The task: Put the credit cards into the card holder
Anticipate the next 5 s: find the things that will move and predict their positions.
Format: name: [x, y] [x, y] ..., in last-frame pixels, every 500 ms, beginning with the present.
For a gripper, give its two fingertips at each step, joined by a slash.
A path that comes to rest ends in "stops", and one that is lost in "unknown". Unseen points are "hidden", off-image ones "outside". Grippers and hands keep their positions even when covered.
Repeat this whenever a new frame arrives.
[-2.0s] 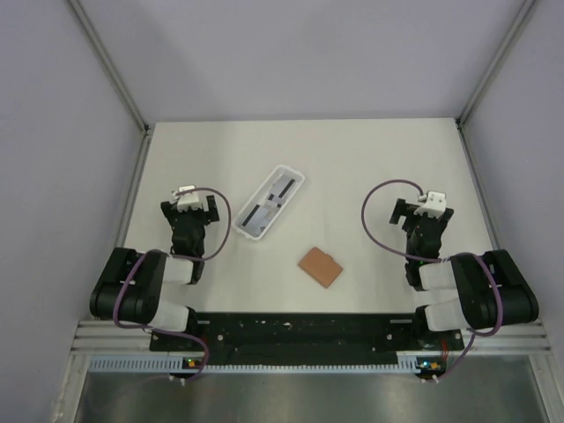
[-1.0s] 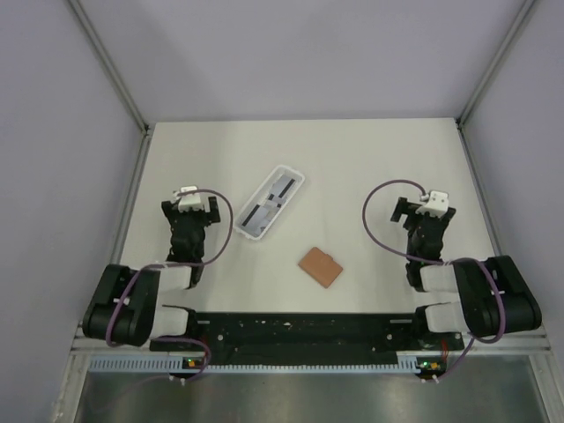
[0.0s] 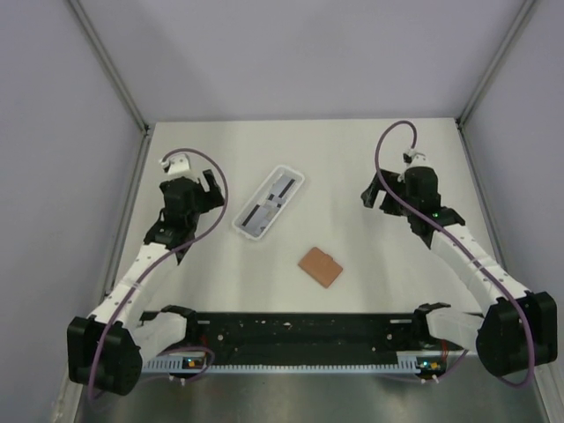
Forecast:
brown leather card holder: [320, 267] [320, 267] [320, 267] [320, 267] [324, 268] [330, 271] [333, 268] [331, 248] [320, 239] [327, 239] [320, 230]
robot's left gripper: [191, 195]/[219, 188] [273, 243]/[296, 249] [292, 271]/[308, 275] [296, 265]/[313, 268] [302, 265]/[313, 266] [311, 266]/[319, 266] [295, 265]/[309, 263] [294, 244]/[309, 247] [306, 248]/[317, 254] [322, 252]/[322, 253] [305, 242]/[306, 243]
robot's right gripper: [362, 196]/[389, 201] [343, 256]/[362, 258] [340, 266]/[358, 268] [335, 266]/[349, 268] [333, 265]/[346, 266] [331, 267]/[339, 269] [343, 264]/[344, 264] [338, 247]/[338, 247] [329, 241]/[329, 241] [330, 240]/[336, 238] [336, 226]/[348, 229]

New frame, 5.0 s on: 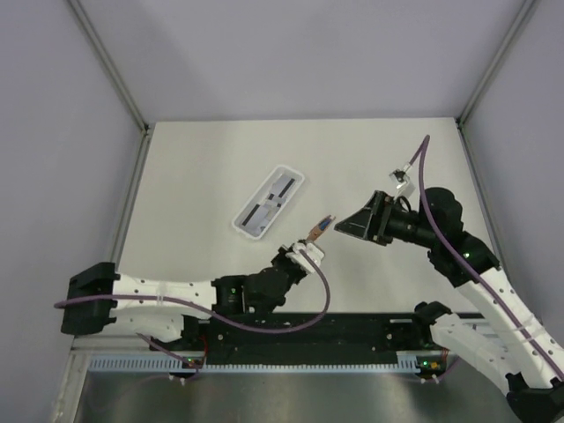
brown leather card holder: [320, 229] [336, 246] [336, 247] [333, 239] [338, 223] [341, 218] [344, 227] [347, 237] [345, 263] [348, 269] [350, 264]
robot's left gripper: [305, 242]/[306, 243] [323, 248]/[323, 249] [322, 249]/[323, 250] [293, 235]/[317, 249] [264, 219]/[280, 232] [308, 237]/[320, 252] [324, 224]/[332, 234] [335, 231]/[335, 232] [331, 257]/[331, 259] [337, 260]/[338, 262] [339, 251]/[341, 261]
robot's right gripper: [336, 226]/[348, 230] [335, 228]/[349, 236] [340, 233]/[349, 238] [346, 232]/[346, 232] [352, 216]/[352, 216] [357, 211]/[357, 211] [357, 221]/[357, 221] [361, 226]/[361, 220] [351, 248]/[353, 232] [352, 259]/[351, 248] [350, 250]/[350, 249]

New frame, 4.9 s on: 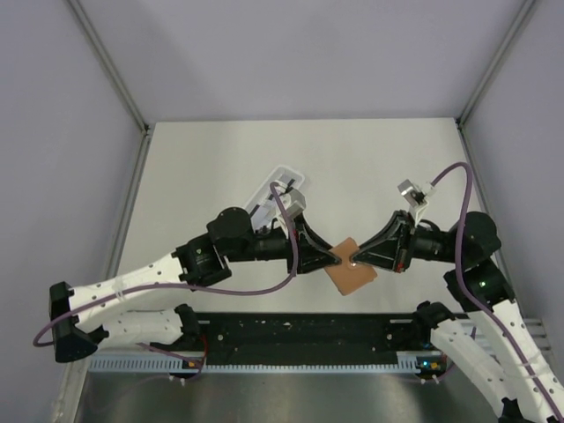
brown leather card holder: [350, 266] [347, 249] [347, 240] [323, 222] [317, 224] [316, 223] [315, 222] [316, 223] [325, 234] [337, 246] [329, 249]
robot's left gripper: [340, 255]/[341, 260] [327, 237]/[332, 252] [340, 246]/[340, 246] [316, 228]/[316, 228] [310, 231]/[310, 232] [312, 233]/[312, 234] [308, 230]/[309, 230] [310, 231]/[311, 231] [319, 239]/[319, 239] [330, 247]/[335, 248] [277, 209]/[300, 211]
robot's right gripper: [350, 252]/[350, 251] [350, 234]/[350, 234] [355, 229]/[353, 227] [357, 212]/[369, 208] [331, 229]/[348, 227] [319, 220]/[336, 219] [317, 224]/[332, 223] [347, 219]/[360, 220] [356, 220]/[373, 219] [352, 228]/[372, 227] [349, 230]/[372, 228]

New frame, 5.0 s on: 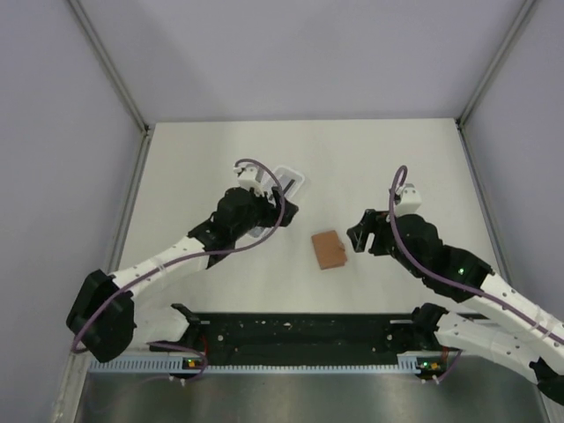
white plastic tray: [269, 202] [269, 202] [269, 203] [276, 207] [275, 216] [281, 228] [283, 230] [284, 230] [284, 228] [283, 230] [279, 227]
silver card with black stripe: [256, 219] [256, 219] [256, 219] [267, 225] [267, 237] [276, 250] [279, 253] stops
silver card with black stripe: [281, 186] [281, 186] [281, 187] [284, 189] [281, 194] [287, 205] [287, 207] [286, 206] [286, 205] [284, 207] [280, 205]
silver printed card: [260, 221] [260, 221] [260, 221] [272, 229] [275, 242] [285, 256] [288, 259] [288, 258] [288, 256] stops
robot's left gripper: [273, 206]/[296, 207] [246, 193]/[269, 201] [244, 202]/[260, 208] [256, 214]/[258, 215] [255, 227]/[256, 227] [266, 244]/[267, 244] [266, 245]/[267, 245] [265, 244]/[267, 244] [265, 241]/[267, 241] [263, 243]/[265, 243] [260, 240]/[262, 240]
robot's right gripper: [349, 230]/[372, 228] [346, 233]/[369, 231] [347, 234]/[370, 231] [347, 236]/[370, 233] [337, 241]/[351, 238] [311, 235]/[319, 232] [289, 238]/[297, 235] [283, 243]/[291, 239] [278, 238]/[289, 234] [276, 241]/[288, 237] [275, 242]/[282, 240]

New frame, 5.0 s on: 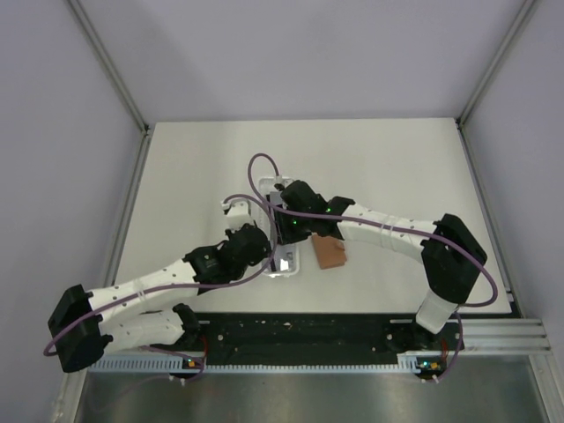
white plastic tray: [279, 226] [275, 228] [274, 228] [274, 224] [261, 221] [259, 229] stops
silver card with black stripe: [279, 255] [276, 252] [276, 255] [280, 251] [308, 220] [319, 224] [327, 231] [338, 223] [388, 205] [353, 205] [342, 224]
silver card with black stripe: [279, 205] [276, 208] [274, 212] [275, 211] [262, 216] [263, 227] stops
silver printed card: [284, 256] [281, 257] [280, 257] [281, 253] [267, 247] [263, 255] stops
robot's left gripper: [260, 240]/[262, 240] [257, 242]/[259, 241] [255, 243]/[257, 243] [258, 239]/[259, 239] [244, 235]/[246, 235] [236, 242]/[249, 241] [233, 229]/[252, 227] [238, 222]/[256, 221] [244, 218]/[260, 218] [257, 215]/[270, 217] [275, 211]/[278, 219]
robot's right gripper: [275, 242]/[281, 240] [274, 246]/[277, 245] [273, 251]/[275, 250] [269, 255]/[269, 255] [302, 218]/[302, 218] [316, 231]/[316, 231] [317, 231]/[317, 231] [334, 229]/[334, 229] [384, 200]/[384, 200] [348, 202]/[348, 202] [337, 223]/[337, 223]

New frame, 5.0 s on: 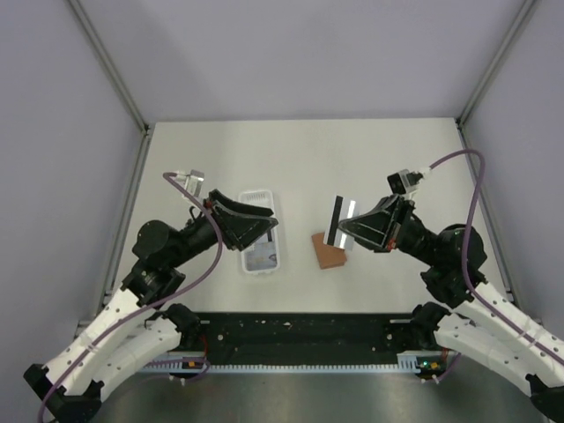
silver card with black stripe: [342, 223] [343, 240] [342, 252] [343, 257] [344, 261] [341, 255] [341, 251] [344, 252] [347, 255] [343, 258] [335, 263]
robot's left gripper: [273, 210]/[277, 218] [304, 227]/[304, 238] [317, 231]/[316, 243] [331, 238]/[332, 251] [339, 245]/[339, 245] [335, 241]/[335, 241] [334, 237]/[336, 242] [342, 240]/[343, 244] [345, 246]/[345, 246] [343, 250]/[343, 250] [332, 258]/[332, 258]
robot's right gripper: [338, 222]/[338, 222] [336, 239]/[336, 239] [335, 252]/[335, 252] [337, 257]/[337, 257] [337, 261]/[337, 261] [341, 259]/[342, 254] [343, 254]/[343, 254] [348, 252]/[348, 252] [349, 252]/[350, 247] [351, 247]/[351, 247] [337, 257]/[337, 257]

